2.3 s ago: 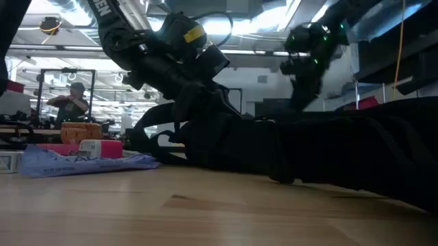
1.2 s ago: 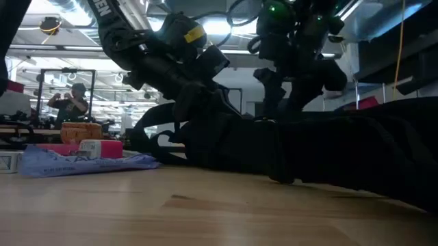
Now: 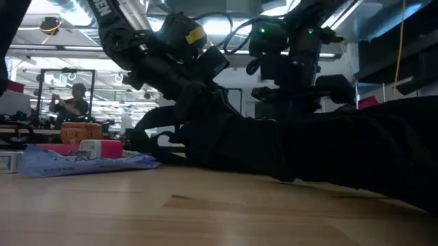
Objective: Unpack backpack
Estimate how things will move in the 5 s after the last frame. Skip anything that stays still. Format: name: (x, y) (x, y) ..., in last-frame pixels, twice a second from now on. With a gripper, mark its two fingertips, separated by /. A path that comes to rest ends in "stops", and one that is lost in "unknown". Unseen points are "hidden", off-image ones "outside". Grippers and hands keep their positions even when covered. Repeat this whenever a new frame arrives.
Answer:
right gripper: (281, 137)/(287, 137) (281, 132)/(287, 133) (281, 128)/(287, 129) (281, 128)/(287, 128) (282, 130)/(289, 131) (281, 131)/(291, 131) (280, 130)/(291, 131) (280, 130)/(289, 130) (282, 131)/(288, 131) (285, 128)/(291, 129) (291, 124)/(296, 125)

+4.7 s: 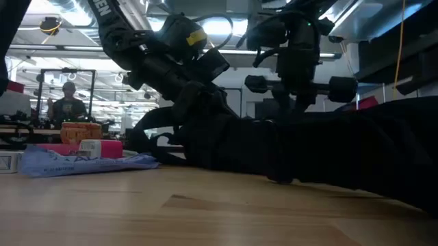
black backpack: (315, 149) (316, 148) (317, 149) (317, 149) (318, 150) (320, 150) (320, 150) (321, 150) (323, 149) (325, 148) (326, 147)
left gripper: (241, 133)/(246, 130) (242, 131)/(248, 126) (266, 111)/(269, 107) (256, 124)/(262, 119) (247, 135)/(259, 128) (247, 138)/(257, 132) stops
right gripper: (288, 126)/(293, 127) (293, 123)/(298, 124) (294, 124)/(299, 124) (289, 117)/(295, 117) (289, 116)/(295, 116) (298, 117)/(303, 117) (312, 117)/(317, 117) (328, 112)/(333, 112) (350, 111)/(356, 111) (376, 112)/(383, 112) (398, 106)/(406, 106)

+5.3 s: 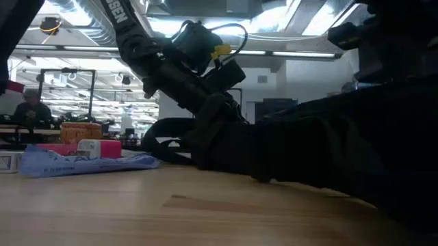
black backpack: (327, 147) (327, 148) (328, 148) (332, 148) (316, 148) (301, 148) (293, 147) (287, 147) stops
purple snack wrapper: (82, 164) (82, 164) (82, 164) (81, 164) (70, 165) (60, 166) (54, 167) (49, 169) stops
pink and white box: (99, 150) (99, 150) (99, 150) (99, 150) (79, 150) (58, 150) (45, 150) (34, 150) stops
orange patterned pouch: (81, 134) (81, 134) (81, 134) (81, 134) (79, 134) (78, 134) (74, 134) (69, 134) stops
left gripper: (248, 139)/(255, 134) (248, 139)/(255, 134) (248, 139)/(256, 134) (270, 123)/(274, 119) (280, 113)/(284, 109) (290, 103)/(294, 99) (289, 106)/(293, 102) (286, 113)/(290, 109) (295, 107)/(298, 103) (290, 112)/(294, 108) (287, 114)/(292, 110)
right gripper: (411, 103)/(419, 103) outside outside (424, 99)/(433, 99) (382, 99)/(390, 99) (340, 100)/(347, 99) (323, 98)/(329, 98) (312, 96)/(318, 97) stops

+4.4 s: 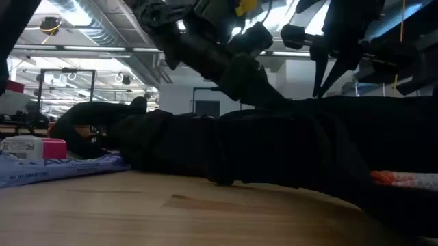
black backpack: (287, 147) (287, 147) (290, 148) (292, 150) (294, 151) (294, 152) (294, 153) (294, 152) (293, 152) stops
white mesh pouch with orange trim: (413, 180) (413, 180) (404, 179) (394, 176) hidden hidden hidden hidden hidden hidden hidden
left gripper: (290, 112)/(294, 108) (288, 114)/(292, 110) (281, 118)/(286, 114) (274, 123)/(279, 119) (268, 126)/(273, 123) (264, 129)/(269, 126) (260, 131)/(266, 128) (261, 125)/(267, 122) (268, 110)/(272, 107) (264, 96)/(267, 93) (259, 90)/(265, 86)
right gripper: (313, 97)/(319, 98) (313, 97)/(318, 98) (324, 98)/(330, 98) (339, 99)/(344, 99) (329, 96)/(337, 95) (304, 88)/(316, 88) (280, 87)/(293, 85) (290, 115)/(302, 114) (309, 126)/(319, 126) (312, 127)/(321, 127) (315, 127)/(323, 127)

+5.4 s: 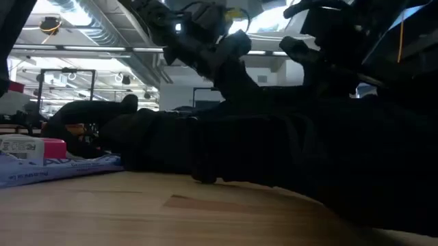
black backpack: (289, 147) (287, 146) (277, 146) (287, 143) (296, 143) (303, 143) (305, 142) (305, 139) (297, 133) (276, 126) (261, 127)
purple snack wrapper: (48, 169) (46, 170) (44, 172) (44, 172) (44, 172) (44, 172) (44, 172) (44, 172) (43, 172) (40, 172) (39, 171)
pink and white box: (30, 150) (29, 150) (21, 150) stops
white mesh pouch with orange trim: hidden hidden (404, 178) (393, 183) (402, 176) (404, 173) (402, 172) (394, 172) (370, 173) (328, 173) (303, 170)
left gripper: (253, 109)/(268, 100) (250, 108)/(264, 103) (260, 105)/(273, 98) (266, 99)/(270, 96) (242, 105)/(246, 101) (224, 118)/(229, 114) (212, 133)/(218, 131) (212, 141)/(218, 138) (219, 134)/(224, 131) (221, 111)/(228, 109) (224, 99)/(229, 96)
right gripper: (318, 122)/(325, 123) (315, 119)/(322, 120) (320, 128)/(328, 128) (319, 133)/(327, 133) (315, 130)/(322, 131) (319, 127)/(325, 128) (320, 122)/(327, 123) (324, 118)/(331, 119) (313, 111)/(320, 112) (275, 99)/(282, 101) (259, 102)/(266, 105)

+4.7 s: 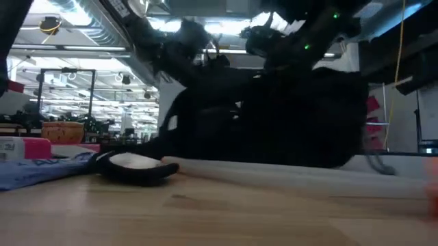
black backpack: (267, 123) (257, 130) (257, 130) (257, 130) (257, 130) (257, 130) (255, 127) (227, 126) (197, 125) (176, 123) (164, 122)
purple snack wrapper: (39, 172) (38, 171) (38, 171) (36, 172) (34, 173) (34, 173) (33, 173) (16, 174) (5, 172) (4, 166) (3, 163)
white mesh pouch with orange trim: (311, 174) (298, 167) (298, 167) (298, 167) (298, 167) (298, 167) (300, 169) (281, 176) (249, 180) (220, 181) (202, 182)
left gripper: (222, 103)/(229, 100) (224, 96)/(229, 93) (219, 100)/(226, 96) (207, 116)/(221, 107) (205, 121)/(220, 111) (207, 115)/(220, 106) (202, 92)/(209, 88) (182, 70)/(189, 65) (161, 68)/(170, 63) (144, 77)/(155, 73) (161, 80)/(171, 77)
right gripper: (260, 94)/(267, 97) (259, 107)/(266, 111) (263, 108)/(270, 111) (265, 90)/(276, 90) (300, 89)/(323, 91) (325, 107)/(345, 111) (334, 125)/(344, 126) (304, 114)/(312, 116) (269, 98)/(281, 103) (249, 91)/(268, 100) (242, 92)/(260, 100)

